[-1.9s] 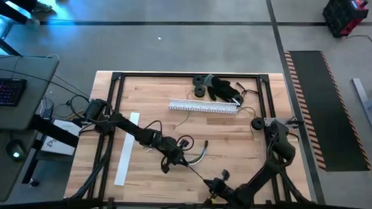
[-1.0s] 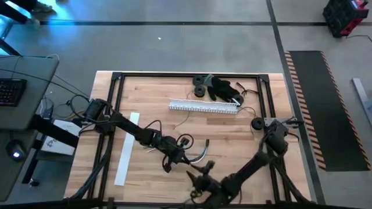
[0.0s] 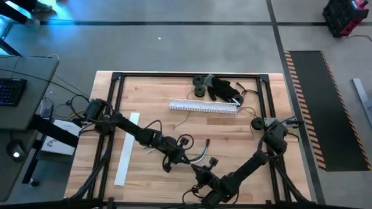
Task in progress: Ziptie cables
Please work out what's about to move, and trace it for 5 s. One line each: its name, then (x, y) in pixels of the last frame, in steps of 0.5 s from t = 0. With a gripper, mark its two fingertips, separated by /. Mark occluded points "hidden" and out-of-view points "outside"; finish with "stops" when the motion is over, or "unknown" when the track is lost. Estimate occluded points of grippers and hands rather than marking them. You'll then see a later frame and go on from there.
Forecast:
multicolored cable bundle: (181, 154) (181, 155) (181, 156) (181, 156) (181, 155) (181, 154) (181, 154) (181, 154) (178, 155) (173, 156) (173, 158)
right gripper: (192, 164)/(190, 165) (193, 165)/(191, 166) (196, 170)/(194, 171) (200, 175)/(198, 177) (203, 190)/(201, 192) (205, 202)/(202, 205) (199, 184)/(197, 187) (194, 167)/(192, 169) (200, 171)/(199, 172) (219, 178)/(217, 179) (215, 170)/(212, 172)

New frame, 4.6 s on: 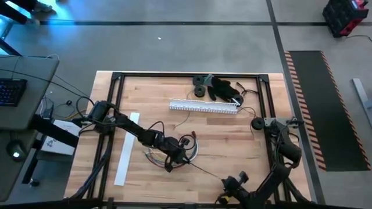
multicolored cable bundle: (173, 157) (173, 158) (174, 159) (175, 160) (182, 159) (186, 159) stops
black zip tie: (206, 172) (205, 175) (204, 177) (203, 180) (197, 181) (198, 186) stops
white slotted cable duct: (203, 106) (203, 106) (203, 106) (203, 106) (203, 106) (203, 106) (203, 107) (203, 109) (201, 115) (199, 131) (197, 136)
left gripper: (190, 161)/(188, 163) (183, 161)/(180, 164) (176, 160)/(172, 164) (169, 160)/(164, 164) (170, 157)/(166, 163) (175, 136)/(171, 143) (181, 108)/(178, 116) (179, 107)/(178, 114) (175, 114)/(174, 120) (169, 127)/(168, 132) (167, 131)/(166, 137)
right gripper: (223, 179)/(221, 181) (212, 168)/(210, 170) (202, 158)/(199, 160) (191, 147)/(187, 149) (201, 153)/(198, 156) (211, 160)/(209, 163) (214, 158)/(212, 163) (214, 157)/(211, 165) (213, 155)/(210, 166) (208, 157)/(205, 168) (207, 161)/(204, 172)

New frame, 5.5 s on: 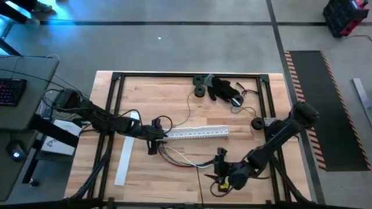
multicolored cable bundle: (187, 160) (189, 160) (190, 161) (189, 163) (189, 163) (189, 158) (188, 149) (187, 141) (186, 134) stops
black zip tie: (200, 187) (200, 187) (199, 187) (195, 189) (193, 189) (193, 184) (192, 175) (192, 167) (189, 157) (192, 155) (193, 156)
left gripper: (167, 132)/(166, 138) (174, 152)/(170, 160) (177, 161)/(174, 168) (183, 161)/(181, 169) (192, 164)/(189, 171) (186, 162)/(185, 165) (174, 152)/(172, 155) (161, 142)/(160, 145) (156, 134)/(155, 137) (154, 132)/(153, 136) (149, 129)/(147, 134)
right gripper: (210, 163)/(205, 175) (221, 157)/(219, 163) (221, 158)/(220, 162) (220, 163)/(220, 167) (221, 163)/(221, 166) (223, 157)/(222, 161) (221, 148)/(220, 151) (219, 138)/(219, 141) (214, 129)/(213, 133) stops

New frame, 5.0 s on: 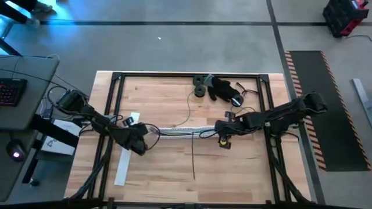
black zip tie: (193, 156) (194, 155) (194, 155) (198, 157) (200, 157) (206, 140) (207, 146) (202, 147) (196, 149) stops
left gripper: (149, 129)/(147, 134) (162, 131)/(160, 136) (175, 132)/(173, 139) (173, 134)/(171, 137) (170, 136)/(169, 139) (171, 136)/(170, 140) (160, 135)/(159, 138) (155, 134)/(153, 139) (147, 138)/(144, 144) (143, 141)/(139, 146) (142, 143)/(133, 147)
right gripper: (215, 128)/(214, 132) (216, 128)/(216, 132) (217, 128)/(217, 132) (219, 129)/(219, 133) (221, 131)/(220, 134) (221, 129)/(221, 133) (229, 128)/(228, 131) (227, 128)/(225, 134) (226, 129)/(223, 134) (224, 135)/(221, 140) (224, 144)/(221, 149)

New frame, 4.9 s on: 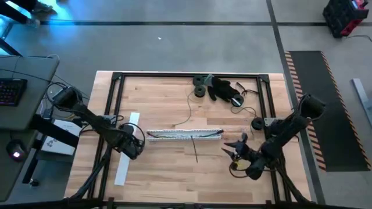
flat white duct cover: (127, 149) (128, 150) (128, 150) (128, 148) (125, 144) (126, 141) (127, 140) (127, 140) (130, 145) (142, 156) (144, 154)
left gripper: (142, 142)/(135, 147) (139, 147)/(126, 148) (138, 146)/(125, 146) (135, 145)/(124, 144) (136, 142)/(126, 142) (142, 139)/(133, 142) (144, 136)/(135, 140) (140, 138)/(127, 139) (138, 143)/(126, 142) (148, 148)/(137, 148) (150, 154)/(138, 154)

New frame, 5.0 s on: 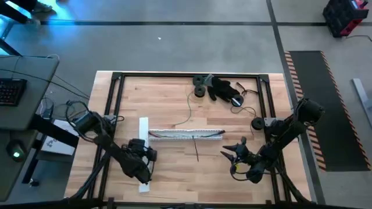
flat white duct cover: (144, 154) (144, 155) (143, 155) (142, 154) (143, 151) (144, 149) (144, 149) (144, 149) (142, 148) (139, 146) (139, 139)
left gripper: (150, 154)/(138, 154) (149, 153)/(138, 153) (149, 154)/(137, 152) (148, 154)/(137, 152) (148, 149)/(137, 147) (148, 145)/(137, 144) (149, 149)/(138, 148) (149, 151)/(138, 149) (148, 150)/(137, 148) (145, 148)/(134, 145) (144, 143)/(134, 137)

